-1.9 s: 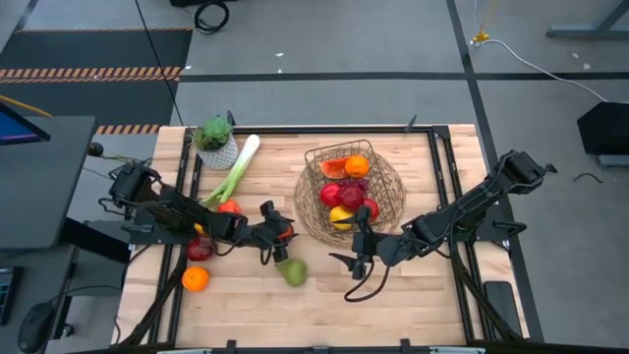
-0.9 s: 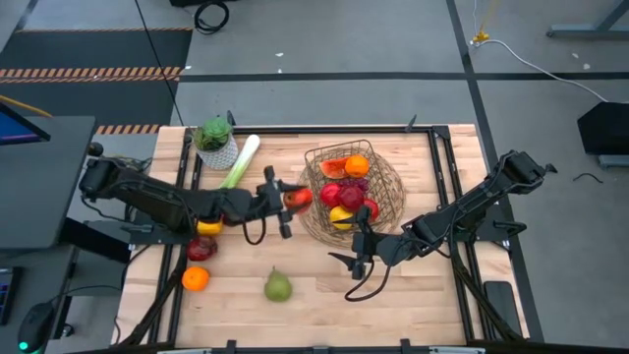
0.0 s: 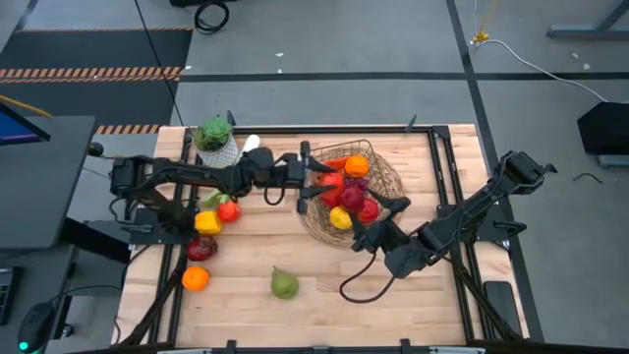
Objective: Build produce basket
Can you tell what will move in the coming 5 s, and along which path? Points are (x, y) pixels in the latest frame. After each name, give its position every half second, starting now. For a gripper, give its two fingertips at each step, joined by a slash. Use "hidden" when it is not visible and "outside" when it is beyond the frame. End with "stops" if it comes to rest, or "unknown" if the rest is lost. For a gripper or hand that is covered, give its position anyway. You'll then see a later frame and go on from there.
orange-red pomegranate: (330, 183) (334, 212) (336, 220) stops
green pear: (284, 284) (275, 287) (277, 286) (281, 285) (272, 288) (277, 287) (275, 287) (278, 287) (288, 284) (288, 276) (292, 258)
robot's left gripper: (338, 174)/(338, 187) (342, 180)/(339, 194) (338, 187)/(333, 199) (303, 201)/(304, 213) (282, 250)/(282, 262) (255, 270)/(257, 282) (256, 275)/(259, 287) (257, 280)/(259, 292) (257, 279)/(259, 290) (262, 273)/(264, 284) (262, 274)/(264, 284)
robot's right gripper: (348, 209)/(367, 189) (348, 207)/(366, 187) (346, 213)/(363, 192) (331, 258)/(334, 229) (317, 283)/(316, 254) (301, 308)/(297, 279) (284, 312)/(281, 284) (279, 303)/(279, 276) (282, 298)/(283, 272) (283, 289)/(286, 264) (279, 280)/(283, 255)

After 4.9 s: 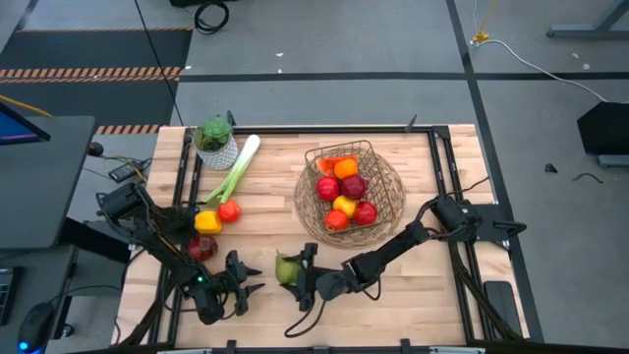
green pear: (288, 269) (308, 213) (336, 176) (331, 186) (327, 193) stops
robot's left gripper: (262, 274)/(264, 284) (263, 268)/(266, 279) (266, 269)/(269, 279) (267, 270)/(270, 279) (268, 267)/(271, 277) (265, 252)/(266, 263) (244, 202)/(249, 211) (236, 206)/(239, 215) (222, 205)/(228, 213) (224, 207)/(231, 214) (226, 207)/(234, 214)
robot's right gripper: (281, 283)/(283, 259) (297, 225)/(304, 202) (325, 186)/(341, 167) (327, 190)/(342, 169) (321, 196)/(337, 174) (310, 223)/(320, 197) (312, 233)/(320, 206) (314, 238)/(321, 211) (318, 245)/(325, 218) stops

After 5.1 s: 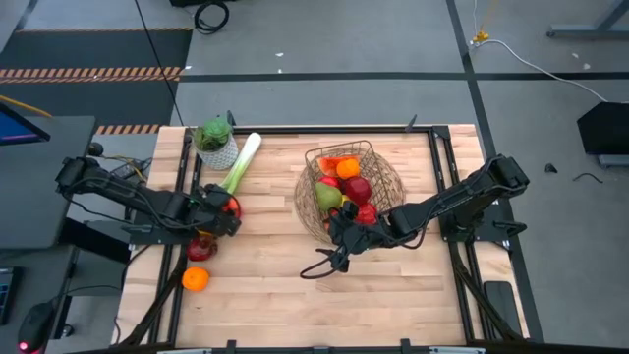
red tomato: (229, 207) (232, 208) (232, 210) (232, 210) (232, 209) (238, 208) (265, 202) (293, 197) (334, 206) (351, 203) (345, 203)
robot's left gripper: (229, 205)/(236, 211) (231, 205)/(238, 212) (228, 201)/(242, 218) (226, 203)/(239, 221) (223, 202)/(238, 218) (229, 203)/(244, 218) (267, 193)/(275, 215) (289, 188)/(294, 211) (331, 196)/(336, 221) (348, 191)/(353, 217) (344, 193)/(349, 218)
robot's right gripper: (318, 249)/(324, 223) (318, 249)/(324, 223) (318, 249)/(324, 223) (318, 250)/(324, 224) (319, 253)/(324, 226) (319, 253)/(325, 226) (323, 243)/(330, 216) (333, 214)/(343, 187) (340, 215)/(351, 188) (346, 206)/(358, 180) (354, 206)/(367, 182)

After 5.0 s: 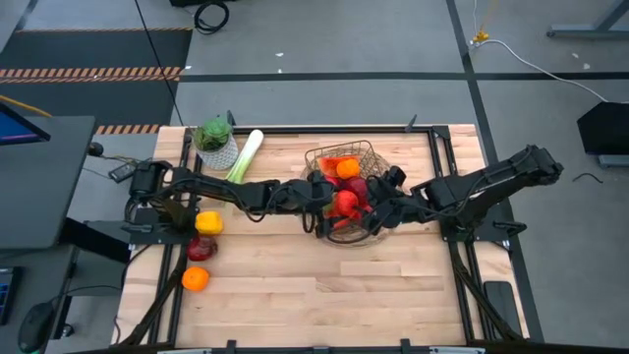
red tomato: (345, 203) (344, 205) (342, 206) (344, 204) (349, 201) (355, 197) stops
robot's left gripper: (344, 193)/(349, 218) (341, 195)/(345, 220) (341, 194)/(345, 220) (343, 194)/(347, 219) (336, 198)/(339, 224) (302, 193)/(308, 220) (269, 200)/(277, 224) (242, 223)/(249, 245) (210, 227)/(221, 247) (199, 241)/(212, 259) (186, 251)/(199, 271)
robot's right gripper: (354, 206)/(367, 182) (366, 202)/(381, 180) (338, 203)/(352, 180) (354, 208)/(368, 187) (358, 210)/(372, 188) (341, 234)/(353, 208) (307, 263)/(312, 233) (296, 276)/(296, 248) (299, 285)/(298, 256) (300, 287)/(299, 258) (303, 294)/(301, 265)

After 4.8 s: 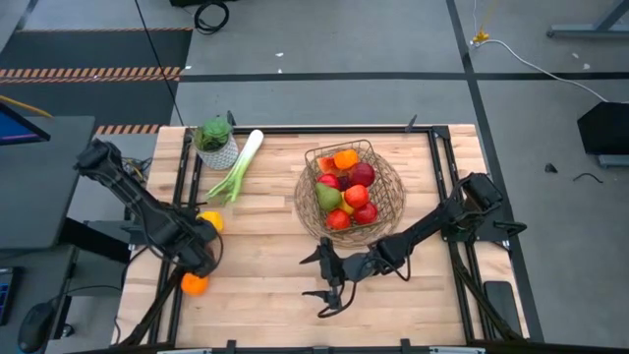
dark red apple: hidden hidden (216, 254) (226, 253) (257, 240) (313, 205) (343, 195) (345, 200) (342, 206) (339, 211) (337, 216)
robot's left gripper: (195, 244)/(208, 263) (195, 253)/(206, 273) (206, 246)/(215, 267) (215, 247)/(223, 267) (246, 233)/(252, 254) (308, 195)/(312, 218) (341, 186)/(345, 209) (346, 190)/(347, 213) (344, 181)/(348, 209) (306, 199)/(311, 226) (249, 244)/(255, 271)
robot's right gripper: (303, 293)/(300, 264) (303, 294)/(301, 265) (304, 294)/(301, 265) (304, 294)/(301, 265) (311, 284)/(307, 253) (342, 228)/(346, 196) (331, 204)/(342, 177) (340, 192)/(353, 169) (354, 197)/(366, 174) (352, 213)/(364, 189) (339, 250)/(345, 222)

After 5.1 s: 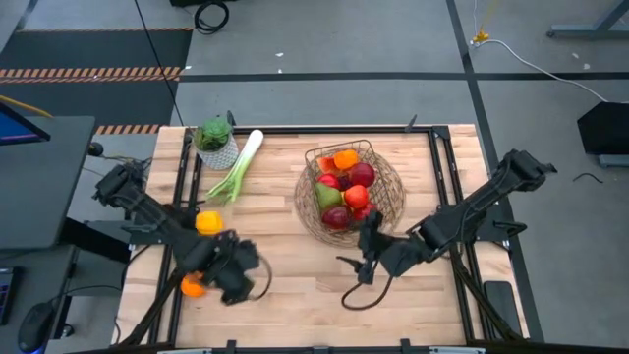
orange: (194, 284) hidden (194, 286) (195, 280) (198, 271) (201, 263) (202, 259) (203, 259) (208, 257) (212, 255) (214, 255)
robot's left gripper: (242, 254)/(247, 282) (203, 272)/(214, 298) (186, 274)/(200, 298) (178, 267)/(195, 288) (174, 270)/(188, 292) (180, 266)/(192, 288) (168, 254)/(184, 273) (182, 252)/(192, 273) (200, 248)/(206, 271) (231, 251)/(235, 276) (215, 245)/(221, 270)
robot's right gripper: (338, 256)/(344, 228) (333, 275)/(338, 247) (335, 284)/(338, 255) (335, 284)/(338, 255) (335, 285)/(339, 256) (336, 285)/(339, 256) (336, 285)/(339, 256) (336, 285)/(339, 256) (336, 285)/(339, 256) (339, 289)/(341, 260) (341, 291)/(343, 262)

